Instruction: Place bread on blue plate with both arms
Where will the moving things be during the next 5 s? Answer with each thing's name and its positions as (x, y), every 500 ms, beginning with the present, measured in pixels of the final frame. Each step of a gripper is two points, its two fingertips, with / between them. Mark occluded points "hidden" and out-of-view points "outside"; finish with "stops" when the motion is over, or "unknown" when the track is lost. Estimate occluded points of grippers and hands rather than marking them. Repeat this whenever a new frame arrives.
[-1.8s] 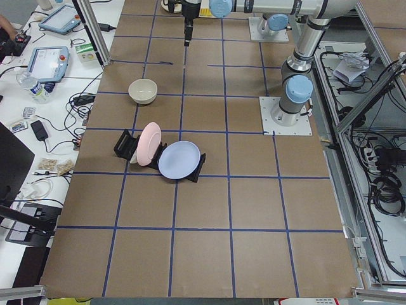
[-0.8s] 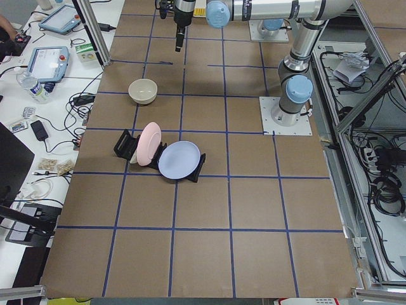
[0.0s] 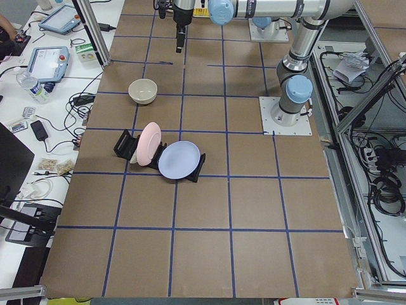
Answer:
robot's left gripper: (179, 53)/(178, 40) (178, 66)/(178, 53) (176, 70)/(176, 58) (175, 68)/(176, 56) (175, 70)/(175, 57) (175, 77)/(173, 64) (179, 95)/(171, 81) (193, 139)/(181, 125) (191, 169)/(179, 155) (189, 181)/(179, 168) (188, 180)/(181, 171)
robot's right gripper: (203, 9)/(204, 2) (204, 14)/(205, 8) (204, 15)/(205, 11) (203, 12)/(203, 11) (201, 6)/(201, 6) (200, 5)/(200, 4) outside stops

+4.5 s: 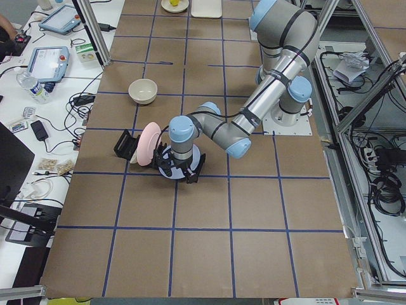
blue plate: (180, 160) (180, 160) (180, 160) (180, 160) (180, 160) (180, 160) (180, 156) (180, 152) (180, 143) (180, 108) (181, 73)
robot's left gripper: (189, 181)/(179, 168) (188, 180)/(181, 171) (186, 177)/(183, 173) (185, 175)/(185, 175) (185, 175)/(185, 175) (186, 176)/(184, 174) (184, 174)/(184, 174) (182, 171)/(182, 171) (190, 156)/(190, 156) (196, 121)/(196, 121) (181, 86)/(181, 86)

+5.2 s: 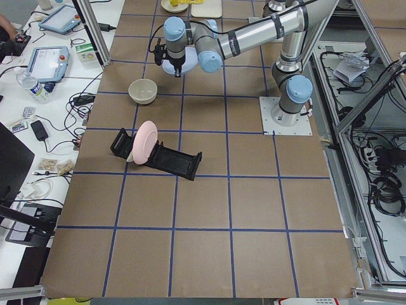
yellow ridged bread: (190, 1) (192, 2) (193, 8) (194, 17) (190, 33) (186, 48) (186, 63) stops
robot's left gripper: (179, 76)/(179, 76) (177, 68)/(177, 68) (181, 71)/(181, 70) (177, 75)/(179, 62) (184, 58)/(186, 47) (193, 48)/(191, 37) (193, 43)/(191, 31) (193, 43)/(191, 31) (192, 42)/(190, 29) stops
robot's right gripper: (193, 2)/(193, 1) (193, 3)/(194, 2) (195, 9)/(196, 8) (195, 21)/(196, 20) (192, 37)/(192, 36) (188, 50)/(188, 50) (188, 65)/(188, 64) (185, 63)/(188, 58) (181, 39)/(184, 34) (182, 5)/outside outside

